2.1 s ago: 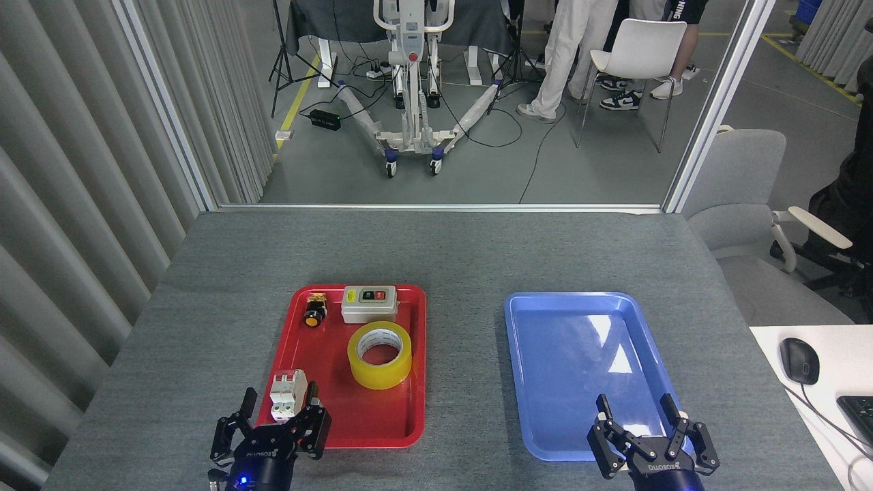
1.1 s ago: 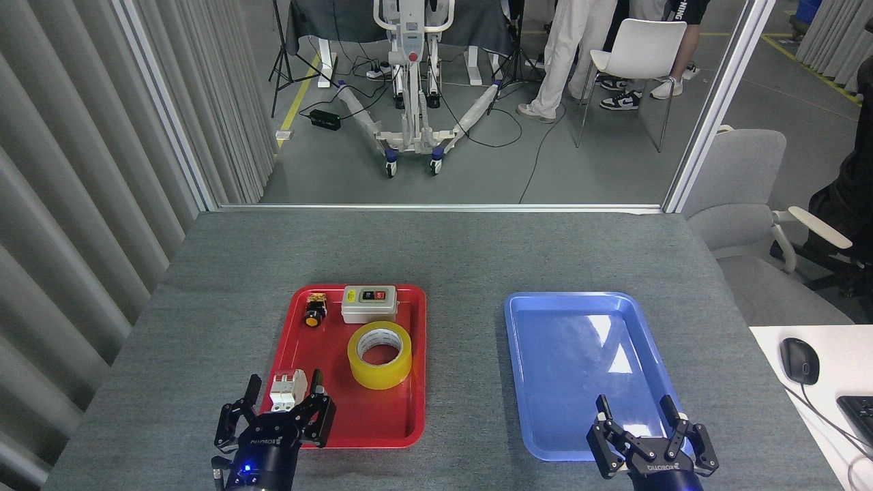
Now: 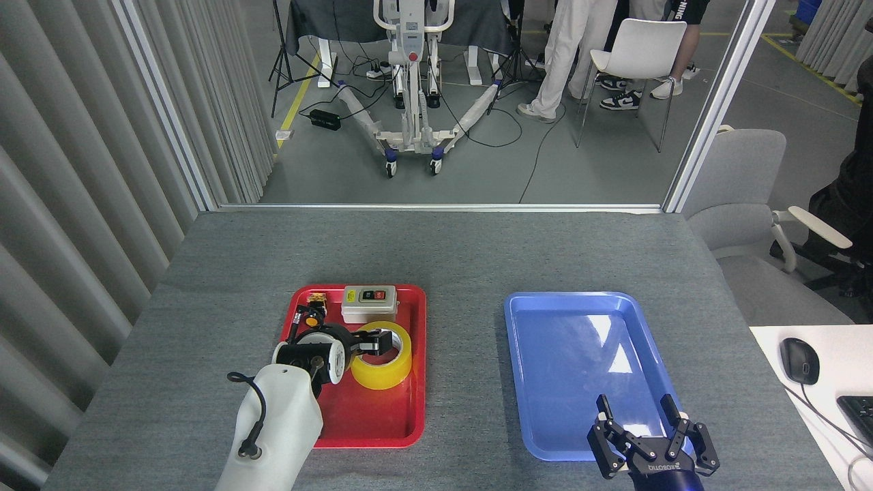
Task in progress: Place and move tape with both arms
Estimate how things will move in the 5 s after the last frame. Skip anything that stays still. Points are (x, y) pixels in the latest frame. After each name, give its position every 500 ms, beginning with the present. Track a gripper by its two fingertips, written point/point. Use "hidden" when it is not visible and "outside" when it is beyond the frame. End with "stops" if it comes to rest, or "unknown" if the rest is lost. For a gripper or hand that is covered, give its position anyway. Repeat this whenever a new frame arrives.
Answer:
robot's left gripper: (327, 334)/(378, 332) (333, 327)/(383, 331) (326, 324)/(374, 329) (324, 333)/(371, 339) (337, 344)/(381, 352) (343, 344)/(381, 351) (346, 344)/(378, 350) (343, 344)/(372, 350) (339, 339)/(364, 344) stops

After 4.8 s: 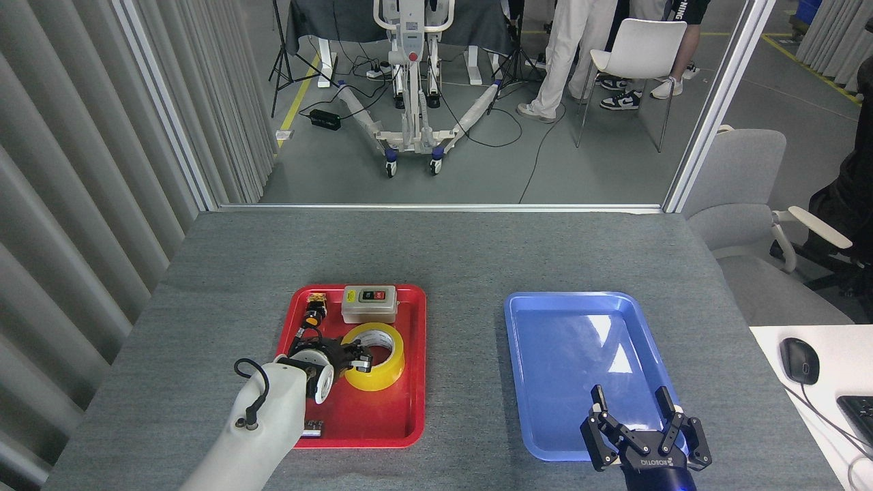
yellow tape roll: (372, 356) (369, 345) (364, 337) (375, 352) (379, 361) (419, 408) (434, 419) (432, 416) (427, 413) stops
robot's left gripper: (345, 339)/(359, 342) (343, 330)/(355, 332) (340, 327)/(343, 327) (358, 349)/(359, 348) (367, 368)/(369, 364) (411, 414)/(412, 412) (427, 417)/(428, 414) (422, 415)/(424, 412) (418, 412)/(419, 409) stops
robot's right gripper: (654, 389)/(595, 389) (653, 389)/(594, 388) (657, 389)/(597, 387) (657, 397)/(598, 394) (669, 395)/(610, 395) (622, 393)/(577, 407) (561, 445)/outside (499, 438)/(478, 487) (427, 426)/(402, 475) (407, 434)/(391, 466) (403, 438)/(393, 456)

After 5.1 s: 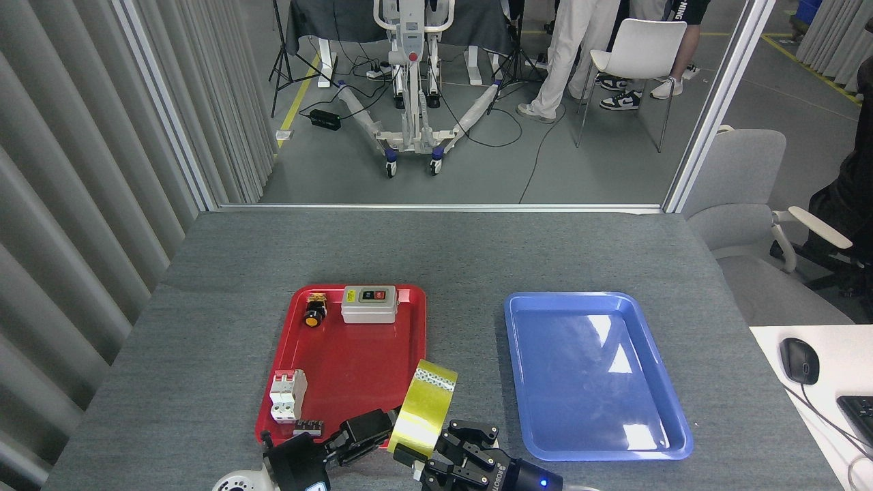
yellow tape roll: (423, 412) (420, 418) (429, 416) (482, 397) (583, 362) (618, 356) (605, 352) (590, 359) stops
robot's left gripper: (411, 408)/(412, 406) (390, 412)/(398, 392) (379, 404)/(388, 388) (305, 353)/(324, 333) (206, 308)/(258, 305) (243, 337)/(297, 342) (252, 344)/(305, 350) (249, 343)/(303, 348) (239, 341)/(293, 346) (239, 343)/(294, 348) (235, 348)/(289, 352)
robot's right gripper: (403, 438)/(394, 456) (399, 443)/(391, 458) (397, 446)/(391, 460) (466, 408)/(458, 418) (558, 363)/(547, 365) (598, 352)/(587, 350) (582, 351)/(568, 348) (579, 358)/(554, 352) (580, 353)/(550, 347) (614, 302)/(565, 303) (685, 343)/(629, 342)

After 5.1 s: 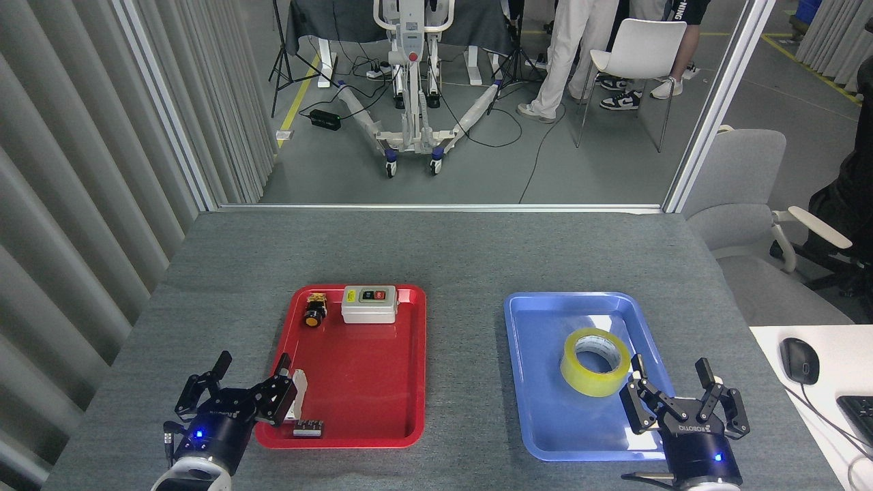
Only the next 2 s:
robot's left gripper: (234, 349)/(288, 352) (216, 342)/(270, 338) (212, 345)/(265, 343) (198, 343)/(253, 342) (193, 345)/(248, 346)
robot's right gripper: (697, 360)/(638, 358) (713, 388)/(651, 385) stops

